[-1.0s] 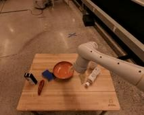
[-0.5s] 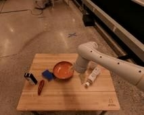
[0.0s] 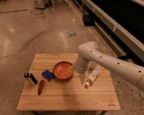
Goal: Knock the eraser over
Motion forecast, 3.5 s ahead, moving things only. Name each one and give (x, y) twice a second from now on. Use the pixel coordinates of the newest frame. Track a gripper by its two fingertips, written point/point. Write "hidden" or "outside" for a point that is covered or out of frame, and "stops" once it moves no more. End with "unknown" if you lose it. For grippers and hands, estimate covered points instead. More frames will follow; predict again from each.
robot's right gripper: (80, 84)/(68, 73) (80, 84)/(68, 73) (80, 84)/(68, 73) (80, 84)/(68, 73) (72, 78)/(60, 69) (63, 74)/(50, 67) (55, 73)/(42, 67) (48, 76)/(34, 72)

